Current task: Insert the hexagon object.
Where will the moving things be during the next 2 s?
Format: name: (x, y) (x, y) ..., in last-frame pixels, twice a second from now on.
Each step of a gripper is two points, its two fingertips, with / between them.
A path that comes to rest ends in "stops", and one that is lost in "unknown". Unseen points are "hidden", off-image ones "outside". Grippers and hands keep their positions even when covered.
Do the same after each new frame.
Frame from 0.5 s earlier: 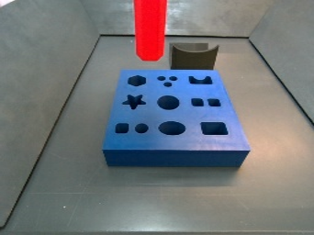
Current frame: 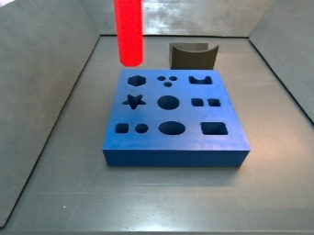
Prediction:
red hexagonal peg: (130, 26) (114, 34) (124, 37) (128, 40) (132, 43)
robot gripper: outside (94, 6)/(124, 9) (107, 11)/(134, 16) (112, 16)/(138, 21) (118, 21)/(143, 27)

